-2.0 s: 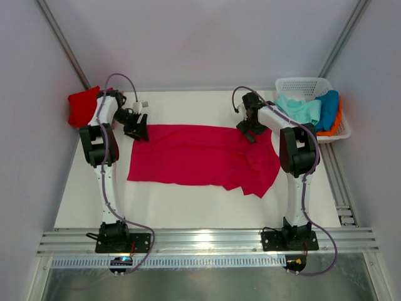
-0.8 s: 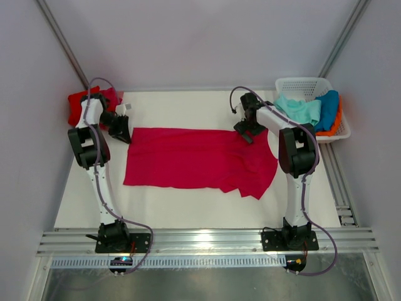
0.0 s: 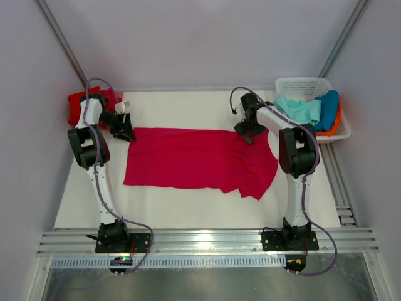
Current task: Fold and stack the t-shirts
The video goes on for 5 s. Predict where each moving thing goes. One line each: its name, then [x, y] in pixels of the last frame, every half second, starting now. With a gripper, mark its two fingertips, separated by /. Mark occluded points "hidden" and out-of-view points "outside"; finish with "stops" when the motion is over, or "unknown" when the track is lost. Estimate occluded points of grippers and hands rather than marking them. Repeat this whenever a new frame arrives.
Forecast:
robot's left gripper: [131, 141]/[136, 139] [136, 141]/[139, 140] [139, 142]/[139, 142] [127, 142]/[127, 142] [117, 142]/[129, 139] [124, 140]/[129, 139] [119, 137]/[132, 133] [126, 130]/[140, 129] [153, 119]/[167, 124] [152, 139]/[166, 140] [150, 134]/[164, 137]
robot's right gripper: [253, 143]/[267, 130] [253, 143]/[266, 130] [253, 143]/[266, 130] [250, 144]/[263, 131] [250, 144]/[263, 131] [250, 144]/[263, 131] [250, 137]/[264, 124] [247, 118]/[263, 105] [249, 135]/[264, 123] [249, 140]/[264, 127] [252, 141]/[266, 128]

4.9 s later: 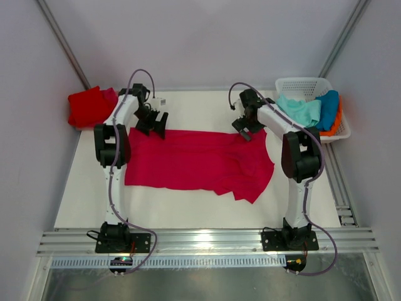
robot's left gripper: [150, 136]/[165, 139] [149, 131]/[164, 135] [143, 129]/[159, 132] [134, 127]/[151, 130] [130, 126]/[147, 129] [129, 126]/[147, 129] [129, 126]/[147, 129] [160, 123]/[175, 130] [175, 125]/[190, 133] [174, 125]/[189, 134] [174, 122]/[188, 132]
robot's right gripper: [250, 139]/[265, 127] [255, 158]/[269, 145] [256, 162]/[271, 149] [259, 166]/[273, 153] [250, 145]/[265, 132] [253, 162]/[267, 149] [256, 162]/[270, 148] [248, 146]/[263, 134] [252, 149]/[266, 136] [254, 140]/[269, 127] [265, 148]/[280, 135]

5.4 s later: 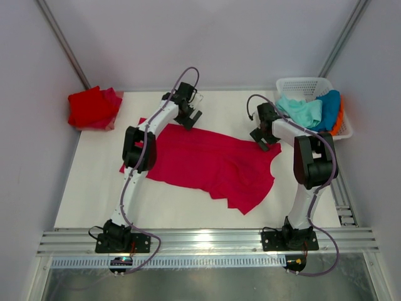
crimson t-shirt: [202, 162] [195, 156] [191, 153] stops
robot's left gripper: [172, 118]/[187, 129] [167, 115]/[182, 126] [153, 109]/[169, 118] [155, 94]/[172, 98] [153, 114]/[166, 118] [141, 148]/[142, 148] [117, 162]/[131, 163] [108, 165]/[121, 161] [103, 167]/[116, 163] [107, 171]/[117, 167] [111, 168]/[115, 166]
robot's right gripper: [270, 148]/[286, 136] [269, 140]/[285, 128] [250, 120]/[267, 108] [231, 107]/[243, 96] [228, 129]/[239, 117] [231, 156]/[238, 143] [239, 178]/[244, 163] [241, 187]/[244, 171] [233, 183]/[241, 167] stops

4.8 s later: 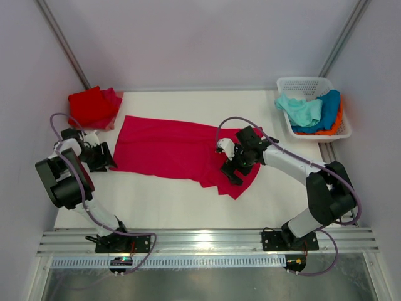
robot's left gripper: [108, 170]/[117, 166] [114, 167]/[115, 167] [114, 167]/[114, 167] [113, 168]/[113, 168] [114, 170]/[114, 170] [114, 171]/[114, 170] [114, 172]/[115, 171] stops
robot's right gripper: [231, 183]/[240, 167] [232, 184]/[241, 168] [238, 183]/[247, 167] [244, 162]/[256, 147] [239, 155]/[252, 138] [238, 186]/[243, 170] [235, 192]/[239, 177] [235, 181]/[235, 181] [232, 147]/[232, 147] [236, 158]/[241, 144] [239, 156]/[246, 140]

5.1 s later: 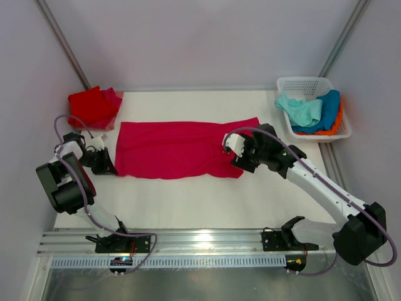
crimson t-shirt: [185, 149] [185, 149] [185, 150] [185, 150] [186, 149] [187, 146] [189, 143] stops
robot's left gripper: [117, 173]/[117, 173] [117, 173]/[118, 173] [118, 175]/[118, 175] [118, 175]/[118, 175] [118, 176]/[118, 175] [113, 158]/[114, 158] [106, 131]/[107, 131] [117, 139]/[122, 138] [117, 150]/[125, 148] [116, 148]/[124, 146] [118, 147]/[125, 146]
robot's right gripper: [240, 164]/[245, 148] [242, 188]/[243, 173] [234, 179]/[237, 164] [234, 176]/[235, 167] [234, 163]/[234, 163] [234, 132]/[235, 132] [233, 129]/[233, 128] [234, 127]/[234, 126] [233, 131]/[233, 131] stops

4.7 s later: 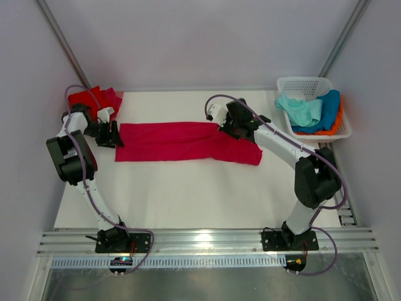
crimson t-shirt: [190, 142] [190, 142] [190, 141] [191, 138] [191, 135] [194, 135] stops
robot's left gripper: [116, 147]/[124, 146] [124, 145]/[124, 145] [124, 141]/[124, 141] [120, 131]/[121, 131] [119, 122]/[120, 122] [125, 123]/[126, 123] [131, 123]/[132, 123] [129, 123]/[131, 123] [126, 128]/[127, 128] [114, 127]/[132, 129] [116, 118]/[135, 121]
robot's right gripper: [232, 131]/[232, 131] [231, 131]/[232, 131] [234, 127]/[234, 127] [236, 121]/[236, 121] [241, 115]/[241, 114] [240, 118]/[240, 117] [237, 116]/[237, 116] [238, 117]/[238, 117] [239, 117]/[239, 116] [236, 121]/[249, 107] [237, 117]/[254, 105]

